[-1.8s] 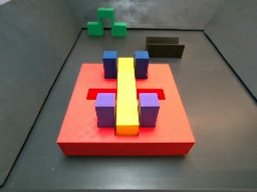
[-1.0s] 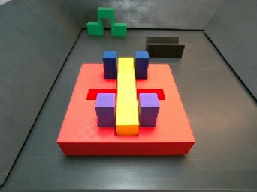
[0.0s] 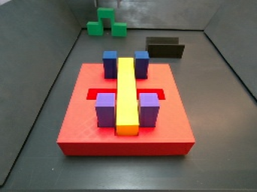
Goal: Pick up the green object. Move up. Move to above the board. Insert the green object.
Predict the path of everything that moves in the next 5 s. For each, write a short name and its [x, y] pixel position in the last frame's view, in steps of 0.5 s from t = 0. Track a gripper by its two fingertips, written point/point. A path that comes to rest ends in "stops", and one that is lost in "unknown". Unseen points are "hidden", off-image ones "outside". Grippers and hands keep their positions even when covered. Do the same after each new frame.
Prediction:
gripper: [118, 7]/[97, 6] [117, 11]/[97, 9] [117, 14]/[97, 13] [116, 16]/[96, 15] [116, 18]/[96, 17] [110, 17]/[101, 17] [109, 17]/[100, 17] [108, 17]/[99, 16] [107, 6]/[98, 5] outside outside

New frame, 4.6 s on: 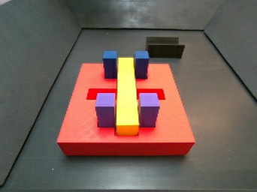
green arch block: hidden hidden hidden hidden hidden [134, 14] [135, 44] [132, 57] [126, 64] [127, 68] [128, 71]
gripper: outside outside outside outside outside outside [148, 37]/[125, 36] [136, 50]/[115, 49] [135, 58]/[115, 57] [136, 63]/[116, 63] [137, 64]/[118, 64]

